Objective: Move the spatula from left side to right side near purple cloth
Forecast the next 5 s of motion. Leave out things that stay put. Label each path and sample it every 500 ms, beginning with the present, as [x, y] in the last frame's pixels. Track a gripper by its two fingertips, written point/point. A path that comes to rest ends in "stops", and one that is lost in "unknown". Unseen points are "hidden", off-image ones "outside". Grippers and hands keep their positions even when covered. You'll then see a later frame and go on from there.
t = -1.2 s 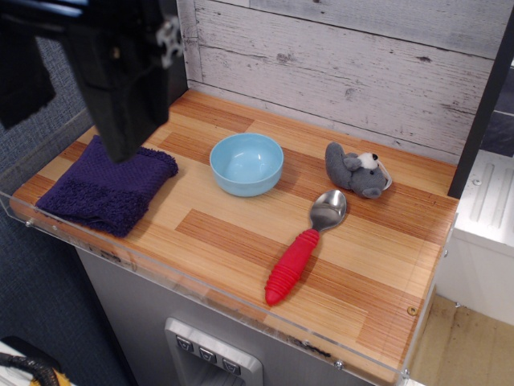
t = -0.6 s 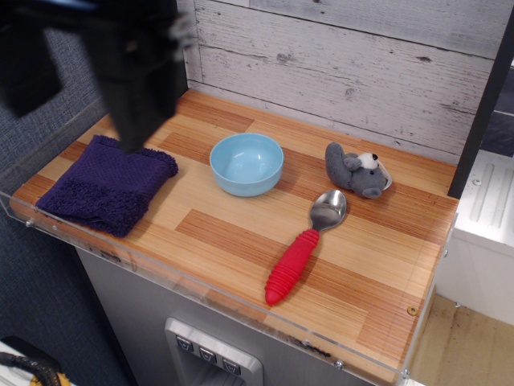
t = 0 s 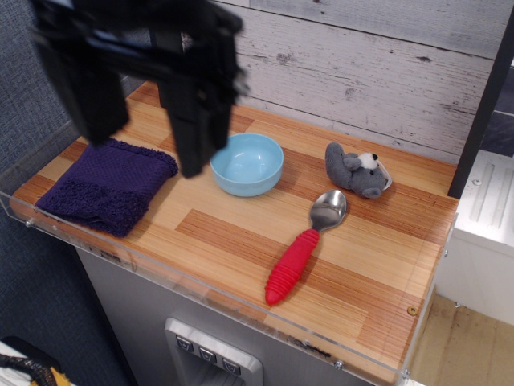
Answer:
red-handled spoon: [305, 245] [305, 245] [305, 245] [305, 245] [306, 245] [308, 245] [311, 224] [317, 171] [270, 110] [198, 98] [177, 133]
black gripper: [98, 144]/[191, 176] [177, 221]/[254, 248] [224, 244]/[293, 267] [245, 263]/[308, 284] [255, 276]/[307, 295] [270, 278]/[304, 293] [272, 257]/[306, 272] [272, 204]/[310, 219] [227, 143]/[267, 155] [162, 128]/[198, 137] [145, 161]/[177, 168]

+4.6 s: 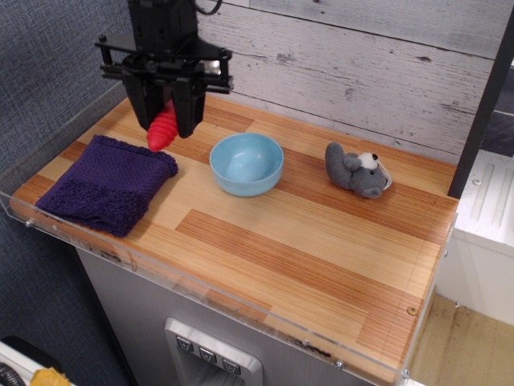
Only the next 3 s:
red-handled spoon: [185, 99] [175, 141] [171, 169] [177, 174] [181, 176] stops
black gripper: [150, 129]/[185, 138] [144, 169]/[175, 176] [142, 195]/[173, 202] [147, 200]/[186, 208] [145, 200]/[198, 210] [141, 150]/[199, 156] [169, 88]/[229, 96]

